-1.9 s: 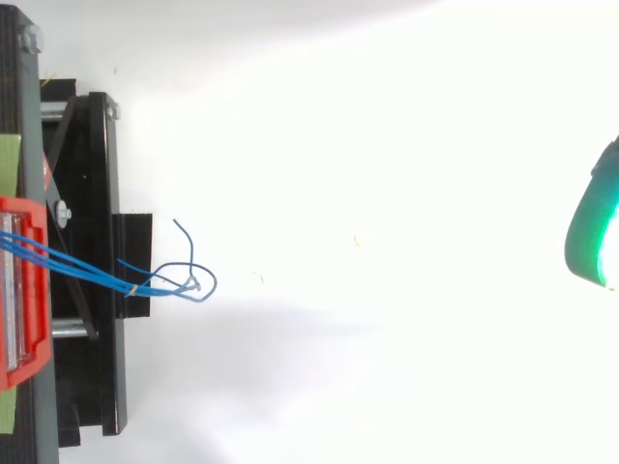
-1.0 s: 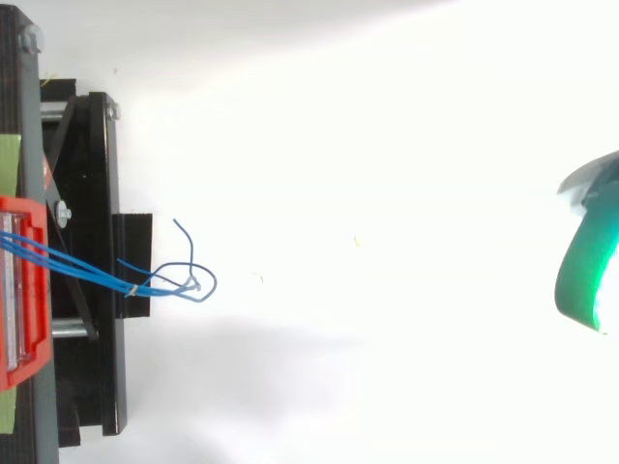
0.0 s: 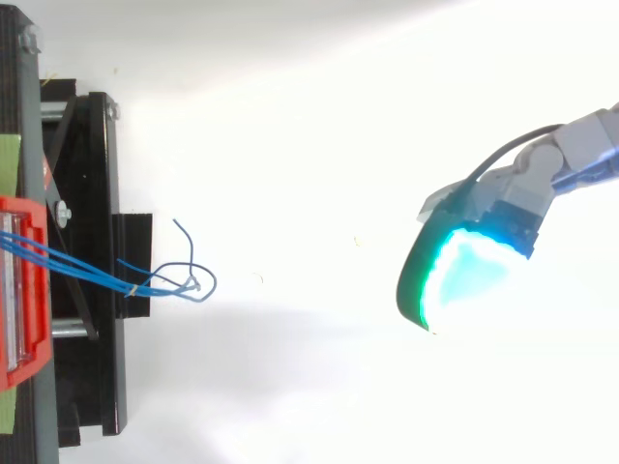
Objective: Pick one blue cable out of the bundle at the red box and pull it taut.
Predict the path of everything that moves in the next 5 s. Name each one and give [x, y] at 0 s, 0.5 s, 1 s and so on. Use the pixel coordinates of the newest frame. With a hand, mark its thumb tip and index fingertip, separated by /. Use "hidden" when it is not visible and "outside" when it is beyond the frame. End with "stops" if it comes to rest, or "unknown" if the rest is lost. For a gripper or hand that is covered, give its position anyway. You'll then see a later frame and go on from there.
robot hand: [617, 440]/[439, 327] [617, 398]/[402, 289] [615, 311]/[368, 213] [556, 271]/[330, 188] [458, 264]/[280, 200] [389, 235]/[244, 188] [276, 249]/[178, 223] [192, 294]/[117, 272] [161, 319]/[106, 299] [161, 322]/[127, 302] [163, 332]/[129, 308]

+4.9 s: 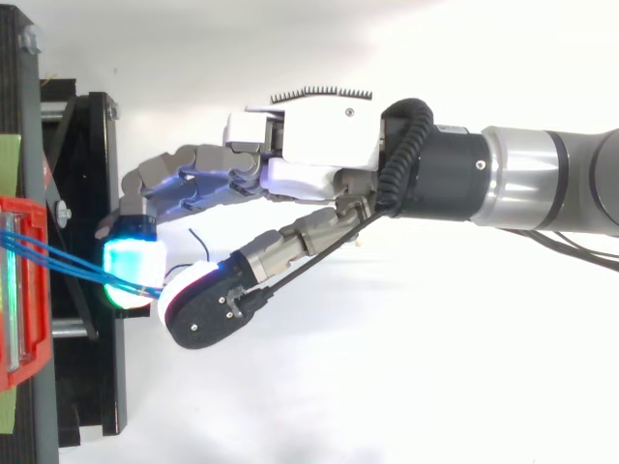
blue cable: [129, 284] [125, 296] [125, 293] [124, 292] [124, 295] [123, 301] [123, 308] [131, 295] [142, 276] [153, 258] [173, 228]
blue cable: [132, 288] [127, 301] [127, 298] [124, 300] [122, 303] [121, 308] [121, 314] [128, 300] [136, 281] [144, 262] [158, 239]
blue cable: [122, 288] [118, 301] [118, 299] [116, 306] [115, 312] [115, 317] [115, 322] [122, 307] [131, 286] [140, 266] [155, 240]
robot hand: [164, 328]/[131, 305] [160, 347]/[122, 318] [158, 343]/[119, 320] [146, 333]/[112, 324] [141, 333]/[109, 329] [146, 347]/[110, 339] [151, 362]/[112, 348] [162, 350]/[128, 336] [175, 331]/[147, 318] [188, 313]/[166, 301] [221, 282]/[201, 272]

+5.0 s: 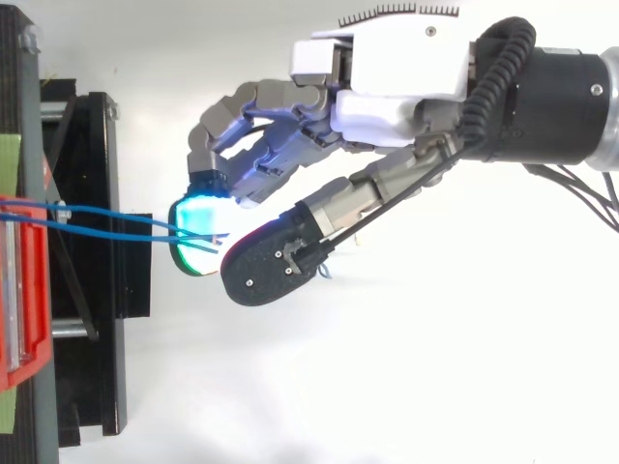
blue cable: [158, 239] [158, 239] [158, 239] [158, 238] [158, 237] [158, 236] [159, 238] [159, 247] [158, 253] stops
blue cable: [155, 240] [155, 240] [155, 240] [155, 241] [155, 241] [155, 241] [152, 253] [147, 280] [140, 301] [130, 297] [123, 297]
robot hand: [221, 282]/[201, 272] [222, 280]/[202, 270] [234, 291]/[203, 269] [241, 298]/[204, 268] [232, 287]/[203, 267] [222, 277]/[203, 267] [219, 274]/[201, 267] [223, 282]/[197, 267] [226, 288]/[195, 267] [220, 284]/[195, 269] [215, 280]/[195, 270]

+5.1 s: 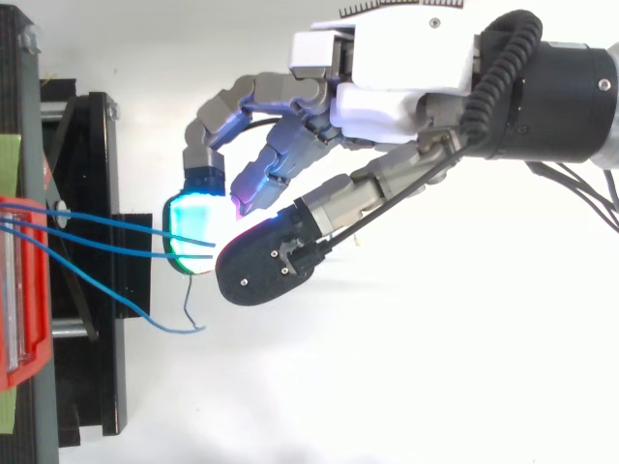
blue cable: [158, 254] [158, 257] [158, 258] [158, 258] [158, 257] [158, 256] [156, 265] [154, 276] [151, 273] stops
blue cable: [125, 302] [124, 297] [123, 298] [124, 297] [123, 298] [123, 298] [121, 302] [118, 310] [117, 315] stops
robot hand: [215, 280]/[195, 270] [226, 291]/[195, 271] [230, 298]/[194, 272] [234, 304]/[194, 272] [251, 321]/[192, 271] [233, 303]/[195, 271] [237, 308]/[195, 273] [251, 324]/[193, 276] [235, 315]/[196, 277] [228, 308]/[198, 279] [224, 308]/[200, 282]

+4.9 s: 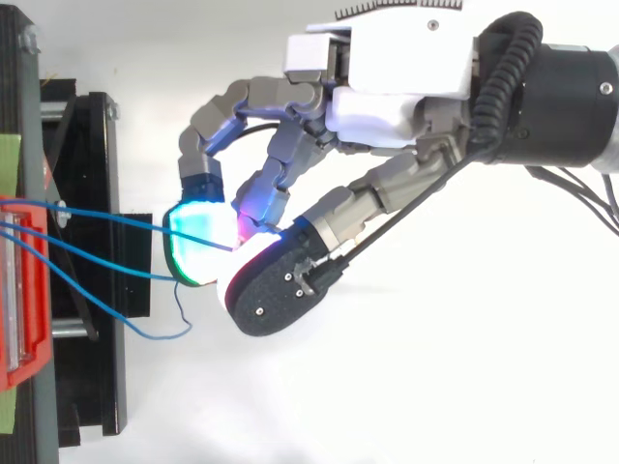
blue cable: [175, 234] [177, 231] [179, 228] [179, 227] [180, 226] [182, 227] [192, 218] [207, 207] [216, 210] [216, 212] [210, 211]
blue cable: [147, 276] [147, 274] [147, 276] [145, 273] [143, 271] [141, 266] [139, 261] stops
robot hand: [225, 308]/[199, 281] [221, 305]/[203, 282] [214, 297]/[209, 282] [202, 280]/[205, 282] [193, 267]/[201, 281] [193, 272]/[199, 281] [208, 270]/[214, 272] [238, 266]/[245, 258] [261, 269]/[269, 255] [267, 272]/[274, 257] [263, 273]/[269, 259]

